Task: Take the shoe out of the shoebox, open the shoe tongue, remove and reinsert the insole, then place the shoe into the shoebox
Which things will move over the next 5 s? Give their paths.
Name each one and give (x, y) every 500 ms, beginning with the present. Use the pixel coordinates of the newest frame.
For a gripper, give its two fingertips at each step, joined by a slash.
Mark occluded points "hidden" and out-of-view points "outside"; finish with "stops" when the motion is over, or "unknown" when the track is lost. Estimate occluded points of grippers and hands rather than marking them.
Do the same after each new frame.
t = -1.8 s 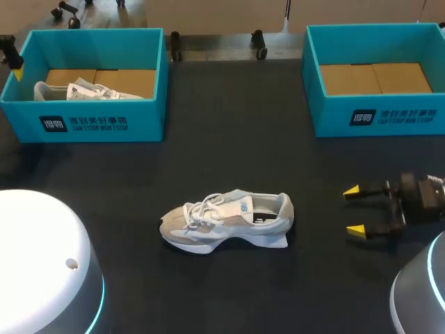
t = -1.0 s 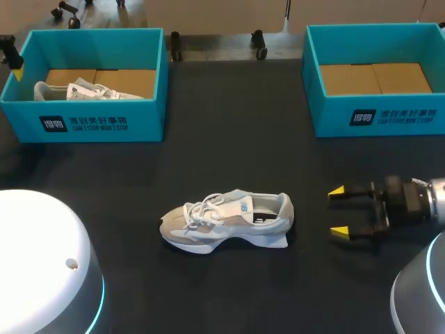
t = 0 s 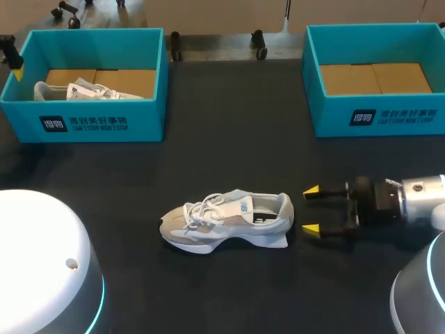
robot's right gripper: (303, 228)/(303, 198) (297, 230)/(298, 199) (293, 232)/(293, 202) (287, 233)/(287, 203) (283, 234)/(283, 203) (279, 234)/(278, 202) (282, 232)/(279, 200) (278, 232)/(275, 202) (274, 235)/(270, 204) (270, 236)/(266, 205) (267, 237)/(263, 206)

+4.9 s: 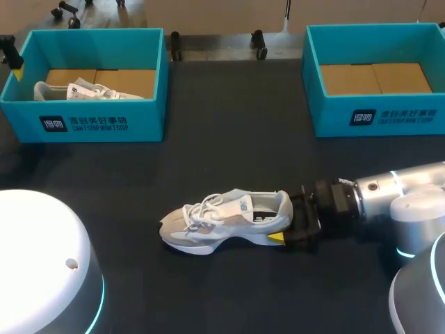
robot's left gripper: (18, 78)/outside (18, 78)/outside (18, 78)/outside (18, 76)/outside (28, 87)/outside (27, 95)/outside (43, 109)/(24, 136) (44, 114)/(38, 140) (60, 139)/(78, 163) (57, 143)/(90, 158) (100, 179)/(141, 189)

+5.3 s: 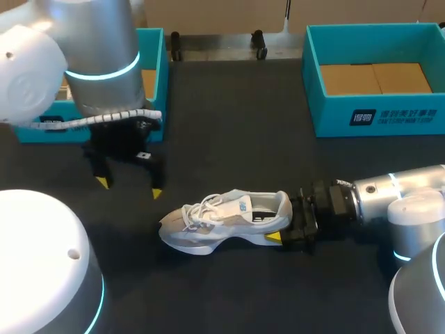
robot's left gripper: (114, 185)/(156, 193) (124, 179)/(166, 188) (167, 189)/(210, 195) (197, 189)/(238, 195) (210, 195)/(249, 202) (216, 198)/(252, 204) (216, 201)/(252, 209) (213, 204)/(245, 213) (215, 205)/(234, 209) (212, 204)/(224, 206) (207, 204)/(209, 204)

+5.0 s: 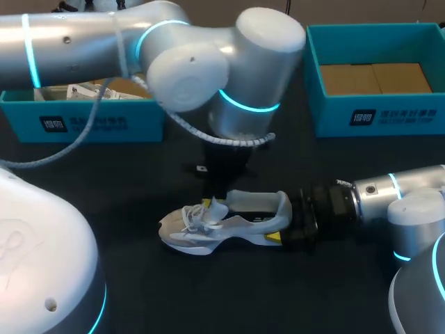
robot's left gripper: (207, 204)/(209, 204) (186, 204)/(188, 204) (179, 215)/(181, 215) (161, 205)/(187, 204) (158, 187)/(193, 194) (176, 167)/(199, 192) (200, 159)/(204, 194) (215, 157)/(200, 192) (240, 164)/(222, 201) (246, 169)/(227, 205) (255, 174)/(237, 207)

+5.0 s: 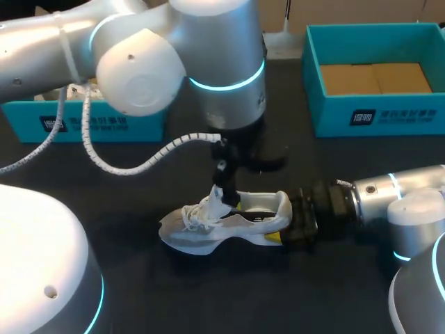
robot's left gripper: (255, 174)/(237, 207) (262, 190)/(259, 198) (262, 199)/(262, 199) (262, 200)/(262, 201) (260, 209)/(259, 210) (253, 213)/(253, 214) (243, 223)/(242, 224) (235, 232)/(235, 233) (234, 232)/(234, 233) (236, 231)/(236, 231) (239, 225)/(239, 233)

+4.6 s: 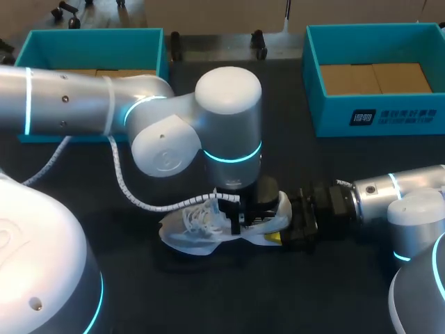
black and blue insole: (234, 221) (234, 221) (234, 221) (234, 221) (233, 217) (232, 214) (231, 210) (232, 206) (234, 211) stops
robot's left gripper: (236, 231)/(236, 232) (238, 223)/(239, 233) (237, 216)/(239, 230) (236, 215)/(237, 219) (237, 212)/(237, 214) (234, 206)/(234, 208) (231, 200)/(231, 202) (233, 195)/(235, 204) (237, 192)/(241, 208) (244, 201)/(248, 215) (254, 208)/(255, 211)

